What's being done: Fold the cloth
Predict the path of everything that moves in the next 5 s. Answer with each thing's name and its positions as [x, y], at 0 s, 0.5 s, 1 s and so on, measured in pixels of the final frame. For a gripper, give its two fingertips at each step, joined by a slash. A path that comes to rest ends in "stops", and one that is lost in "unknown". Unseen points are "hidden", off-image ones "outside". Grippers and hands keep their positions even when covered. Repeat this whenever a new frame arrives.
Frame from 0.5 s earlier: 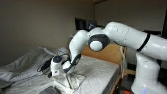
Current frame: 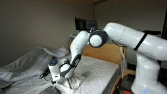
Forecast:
gripper: [55, 82]/[60, 76] [55, 83]/[60, 76] [56, 85]/[61, 78] [58, 84]/[62, 79] [58, 83]/[60, 81] [58, 82]/[58, 82] [56, 83]/[56, 83] [53, 84]/[54, 84] [53, 85]/[54, 83] [51, 84]/[56, 78] [49, 78]/[55, 72]

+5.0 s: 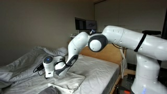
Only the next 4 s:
gripper: [49, 78]/[55, 72] [53, 74]/[58, 69] [58, 74]/[64, 70] [60, 77]/[65, 73] [59, 81]/[65, 76] [61, 83]/[66, 77] [66, 80]/[70, 74] [72, 77]/[75, 71] [74, 75]/[77, 69]

